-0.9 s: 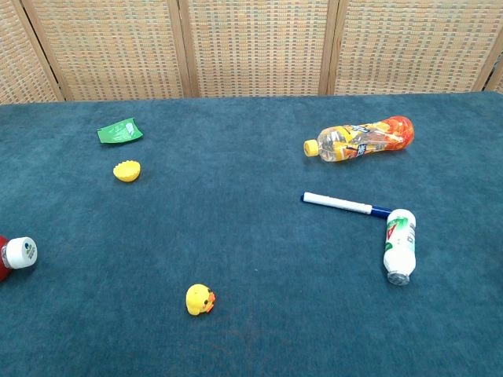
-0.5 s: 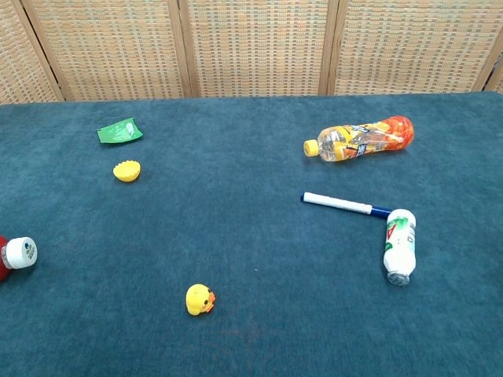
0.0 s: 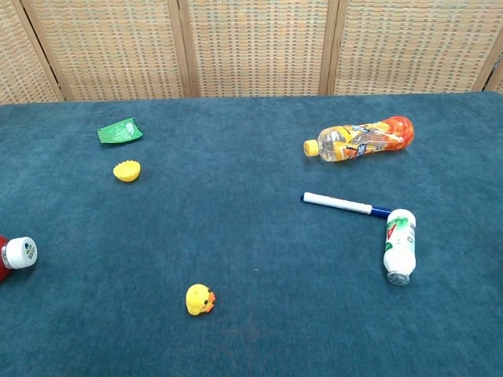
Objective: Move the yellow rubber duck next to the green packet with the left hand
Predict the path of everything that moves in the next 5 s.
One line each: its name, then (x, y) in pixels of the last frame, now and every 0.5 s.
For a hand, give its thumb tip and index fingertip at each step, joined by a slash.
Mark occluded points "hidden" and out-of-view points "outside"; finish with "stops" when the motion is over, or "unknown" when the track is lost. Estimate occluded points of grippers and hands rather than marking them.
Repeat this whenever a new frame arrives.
yellow rubber duck: (200, 299) (200, 299) (200, 299) (200, 299) (200, 299) (200, 299) (201, 299) (200, 280) (167, 192) (114, 154) (108, 154)
five-fingered robot hand: outside outside (86, 245)/(136, 185) (149, 274)/(186, 236) (160, 295)/(197, 259) (174, 308)/(210, 274) (186, 309)/(212, 283) (187, 290)/(202, 264) (156, 201)/(167, 178) (107, 163)/(112, 142) (102, 162)/(105, 143)

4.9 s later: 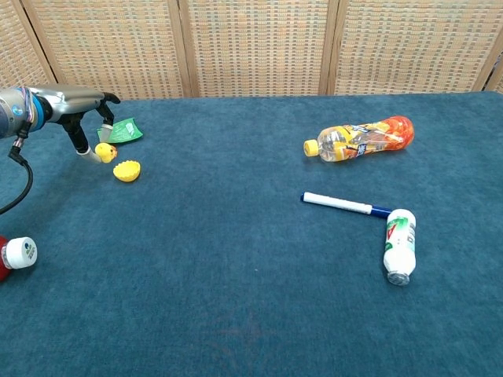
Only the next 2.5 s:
yellow rubber duck: (106, 152) (115, 159) (123, 164) (126, 166) stops
five-fingered robot hand: (100, 161)/(103, 142) (109, 167)/(113, 149) (117, 170)/(123, 153) (120, 166)/(132, 141) (79, 163)/(99, 105) (19, 167)/(40, 78)

